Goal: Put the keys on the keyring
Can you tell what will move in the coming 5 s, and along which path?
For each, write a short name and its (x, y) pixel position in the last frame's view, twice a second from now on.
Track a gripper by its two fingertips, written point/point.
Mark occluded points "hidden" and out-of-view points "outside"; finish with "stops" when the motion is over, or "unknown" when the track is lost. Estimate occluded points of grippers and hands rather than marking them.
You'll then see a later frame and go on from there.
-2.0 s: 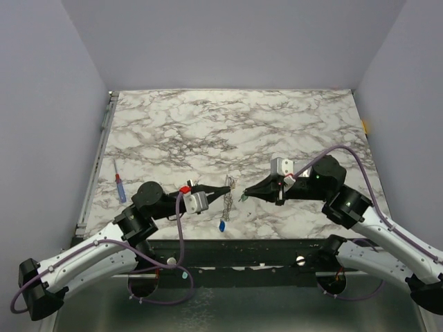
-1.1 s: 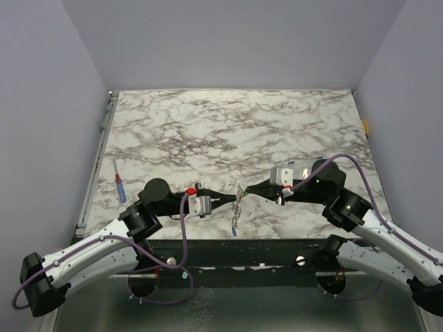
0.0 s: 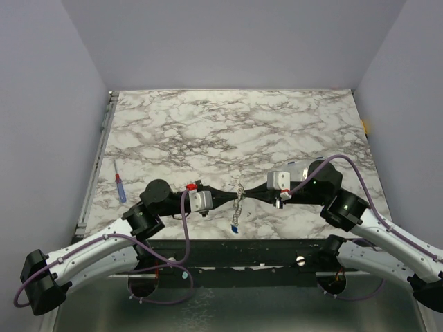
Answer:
key with green tag: (243, 194) (243, 195) (244, 195) (244, 194) (243, 194) (244, 193) (243, 193) (242, 194) (241, 191) (239, 188) (236, 185)
robot's left gripper: (238, 196)/(238, 196) (239, 197)/(239, 197) (241, 196)/(241, 196) (239, 193)/(239, 193) (239, 195)/(239, 195) (238, 193)/(238, 193) (238, 192)/(238, 192) (238, 191)/(238, 191) (237, 189)/(237, 189) (235, 188)/(235, 188) (232, 186)/(232, 186)
robot's right gripper: (244, 192)/(244, 192) (244, 192)/(244, 192) (244, 194)/(244, 194) (244, 193)/(244, 193) (243, 193)/(243, 193) (244, 192)/(244, 192) (244, 192)/(244, 192) (242, 195)/(242, 193) (240, 199)/(241, 188) (239, 192)/(241, 178) (234, 192)/(237, 177)

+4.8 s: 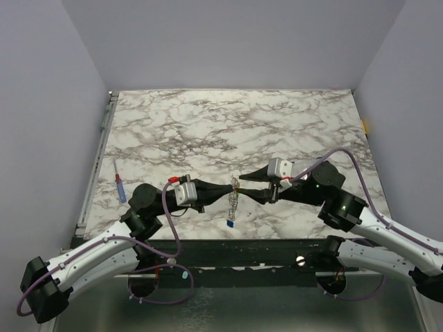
large metal keyring with small rings: (234, 198) (230, 195) (230, 194) (229, 194) (228, 193) (228, 193) (226, 192) (222, 192) (230, 191) (226, 191) (224, 192)
key with green tag: (237, 186) (234, 184) (233, 184) (232, 185) (231, 185) (230, 185) (230, 184) stops
key with blue tag: (230, 223) (228, 221) (229, 220) (228, 219) (226, 219) (226, 219) (226, 219) (221, 220) (235, 214) (224, 215) (221, 220)
robot's left gripper: (233, 188)/(233, 188) (230, 185)/(230, 185) (229, 184)/(229, 184) (228, 183)/(228, 183) (227, 183)/(227, 183) (227, 183)/(227, 183) (227, 182)/(227, 182) (227, 181)/(227, 181) (225, 180)/(225, 180) stops
robot's right gripper: (236, 189)/(238, 177) (232, 190)/(234, 179) (232, 185)/(232, 183) (230, 185)/(230, 184) (229, 190)/(230, 183) (229, 188)/(230, 184) (228, 186)/(229, 182) (227, 186)/(228, 180) (229, 185)/(230, 178) (227, 184)/(227, 180) (226, 181)/(226, 181)

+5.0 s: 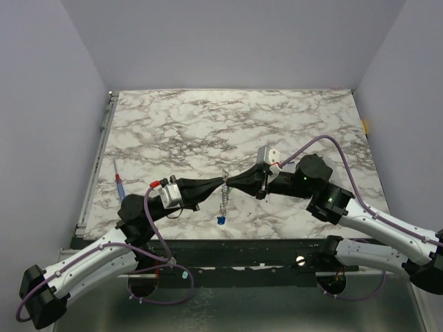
large metal keyring with small rings: (224, 192) (228, 192) (231, 192) (234, 194) (234, 197) (233, 196) (236, 197) (235, 194) (230, 190) (227, 190) (226, 190)
key with green tag: (228, 182) (232, 183) (236, 184) (239, 188) (239, 190) (239, 190) (240, 187) (240, 186) (236, 181) (234, 182) (232, 182)
key with blue tag: (221, 220) (224, 217) (226, 217) (229, 219) (230, 220) (224, 217) (233, 224) (229, 220) (226, 214) (223, 216) (221, 218)
robot's left gripper: (223, 179)/(223, 179) (222, 177)/(225, 183) (224, 173)/(227, 181) (232, 179)/(233, 188) (236, 186)/(236, 191) (238, 189)/(238, 189) (239, 188)/(239, 188) (236, 183)/(236, 183) (229, 178)/(229, 178) (226, 179)/(226, 179) (224, 179)/(224, 179)
robot's right gripper: (226, 181)/(226, 181) (229, 180)/(229, 180) (235, 183)/(235, 183) (237, 186)/(237, 186) (237, 187)/(237, 187) (238, 189)/(238, 189) (237, 192)/(240, 179) (247, 189)/(249, 177) (240, 187)/(242, 178) (236, 182)/(238, 173) (233, 181)/(234, 172)

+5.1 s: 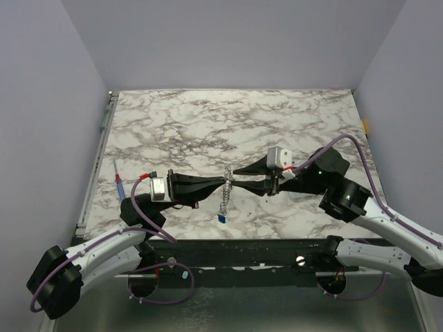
key with green tag: (231, 182) (230, 183) (230, 183) (230, 183) (230, 183) (230, 183) (229, 183) (229, 183) (233, 187) (239, 192) (242, 196)
key with blue tag: (221, 218) (221, 218) (221, 219) (221, 219) (220, 219) (219, 217) (218, 212) (217, 208) (226, 218) (224, 226) (224, 220)
robot's left gripper: (224, 179)/(224, 179) (224, 179)/(224, 179) (224, 179)/(224, 179) (224, 179)/(224, 179) (224, 179)/(224, 179) (223, 179)/(223, 179) (222, 177)/(222, 178) (220, 174)/(222, 182) (217, 173)/(220, 183) (218, 162)/(224, 178) (227, 169)/(228, 180)
robot's right gripper: (231, 182)/(232, 172) (227, 182)/(227, 174) (225, 183)/(225, 176) (227, 184)/(227, 176) (227, 183)/(227, 175) (225, 179)/(225, 177) (224, 177)/(224, 177) (225, 177)/(225, 177) (229, 181)/(229, 181) (233, 186)/(233, 186) (235, 190)/(235, 189)

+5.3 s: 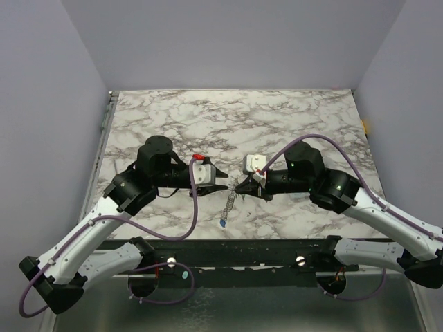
large metal keyring with small rings: (230, 199) (232, 201) (232, 200) (233, 197) (232, 193) (233, 194) (233, 196) (231, 196) (229, 194) (228, 192) (229, 189)
key with green tag: (242, 196) (242, 196) (243, 195) (240, 188) (238, 180) (238, 180) (238, 181) (238, 182) (236, 181) (234, 178) (233, 174)
key with blue tag: (223, 223) (228, 226) (229, 225) (230, 223) (231, 218) (233, 220) (232, 225) (229, 228) (228, 225) (228, 221) (228, 215)
robot's left gripper: (229, 177)/(229, 187) (235, 186)/(234, 195) (236, 189)/(236, 189) (237, 189)/(237, 189) (236, 182)/(236, 182) (235, 183)/(235, 183) (235, 184)/(235, 184) (233, 181)/(233, 181) (231, 179)/(231, 179) (229, 174)/(229, 174) (229, 174)/(229, 174)
robot's right gripper: (236, 189)/(236, 189) (235, 189)/(235, 189) (236, 189)/(236, 189) (237, 192)/(238, 177) (238, 188)/(239, 175) (236, 190)/(238, 167) (234, 186)/(235, 177) (236, 185)/(237, 180) (236, 181)/(236, 180) (234, 185)/(235, 174) (234, 187)/(236, 168)

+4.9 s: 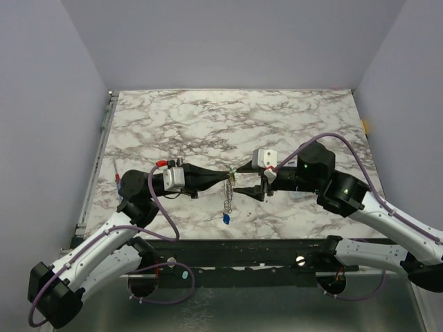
large metal keyring with small rings: (228, 190) (230, 188) (228, 189) (226, 190) (226, 190) (228, 190) (231, 190) (236, 193) (237, 196) stops
key with green tag: (233, 174) (233, 174) (233, 176) (232, 179) (231, 181) (233, 183) (237, 185) (244, 191) (246, 194) stops
robot's left gripper: (229, 174)/(229, 174) (229, 174)/(229, 174) (230, 176)/(230, 176) (229, 172)/(229, 172) (228, 171)/(228, 171) (227, 170)/(227, 170) (226, 166)/(228, 176) (230, 167)/(232, 178) (237, 177)/(238, 187) (239, 181)/(239, 190) (240, 185)/(240, 191)
robot's right gripper: (233, 189)/(235, 171) (234, 183)/(235, 165) (229, 181)/(230, 170) (229, 180)/(229, 174) (228, 175)/(228, 174) (228, 174)/(228, 173) (232, 178)/(232, 177) (238, 186)/(238, 186) (240, 188)/(240, 188) stops

